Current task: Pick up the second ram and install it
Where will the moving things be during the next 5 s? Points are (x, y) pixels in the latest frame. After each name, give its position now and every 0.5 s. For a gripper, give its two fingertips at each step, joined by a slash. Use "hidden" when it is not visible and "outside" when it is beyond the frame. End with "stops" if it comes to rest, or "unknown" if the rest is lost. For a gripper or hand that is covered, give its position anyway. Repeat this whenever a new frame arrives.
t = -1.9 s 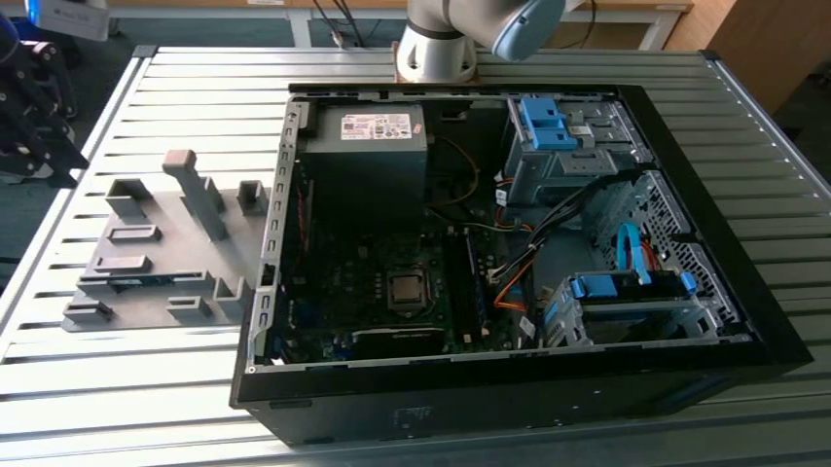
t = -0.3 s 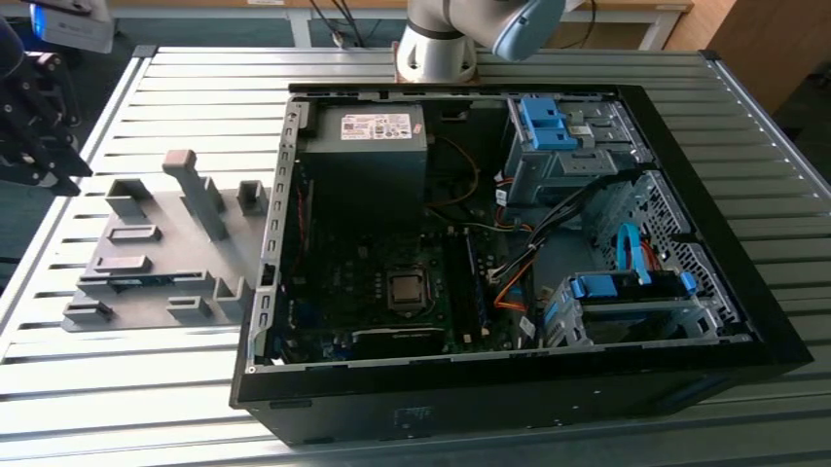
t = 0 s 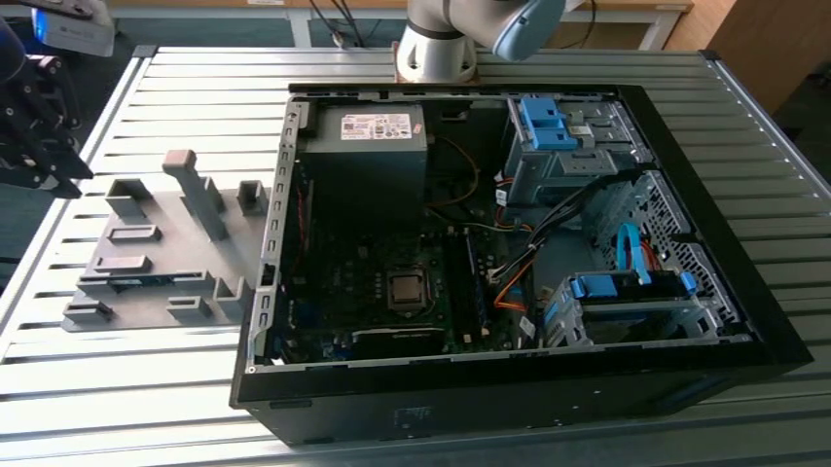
gripper: (84, 178)/(74, 196) (86, 183)/(76, 200) (89, 188)/(80, 206) (92, 193)/(83, 211) (95, 198)/(86, 215) (96, 199)/(87, 216) (96, 199)/(87, 216) (97, 201)/(89, 218) (99, 205)/(91, 223) (100, 208)/(92, 226) (102, 212)/(95, 229)

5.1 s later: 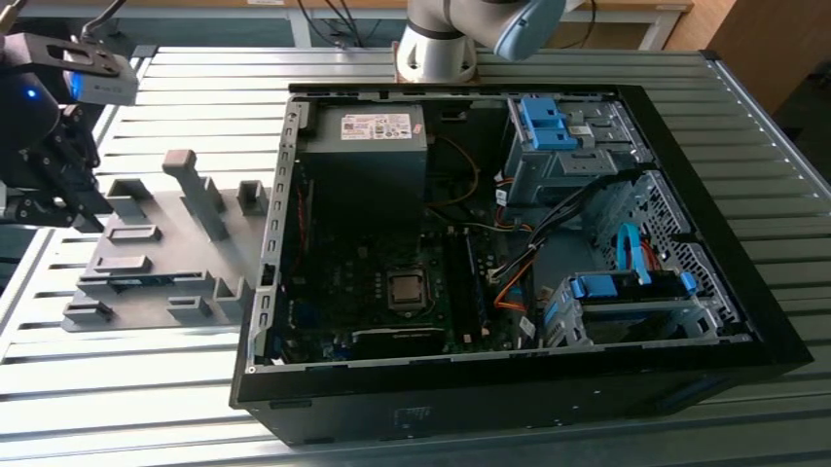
gripper: (102, 212)/(95, 230) (104, 216)/(98, 233) (106, 218)/(99, 236) (106, 219)/(99, 236) (107, 219)/(100, 237) (107, 220)/(100, 238) (108, 221)/(101, 238) (108, 222)/(102, 239) (111, 226)/(104, 243) (114, 230)/(108, 247) (117, 233)/(111, 250)

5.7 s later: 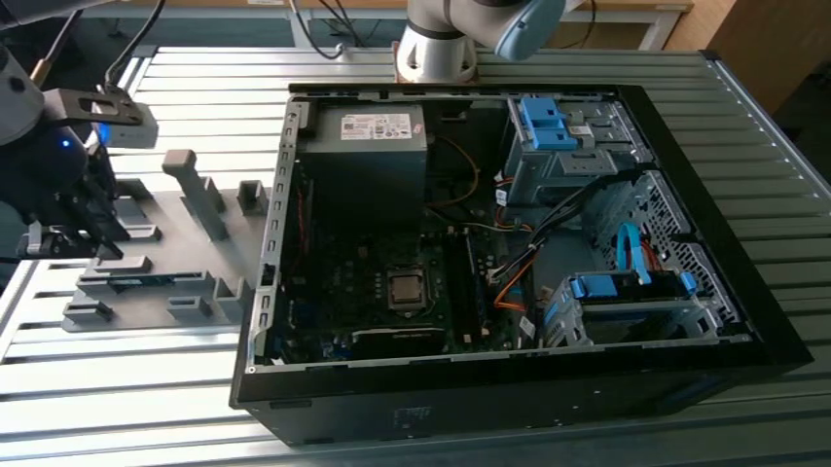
gripper: (120, 239)/(113, 256) (123, 243)/(117, 260) (123, 244)/(117, 260) (124, 244)/(118, 261) (125, 246)/(119, 263) (126, 249)/(120, 266) (128, 253)/(122, 270) stops

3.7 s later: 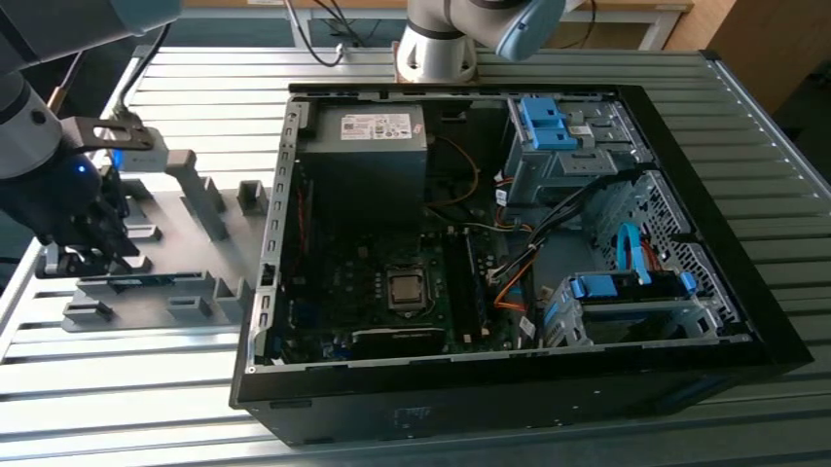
gripper: (129, 255)/(123, 271) (130, 256)/(124, 272) (130, 256)/(125, 273) (130, 256)/(125, 273) (131, 257)/(125, 274) (132, 259)/(127, 276) (135, 262)/(129, 278) (136, 263)/(131, 280) (138, 265)/(133, 282) stops

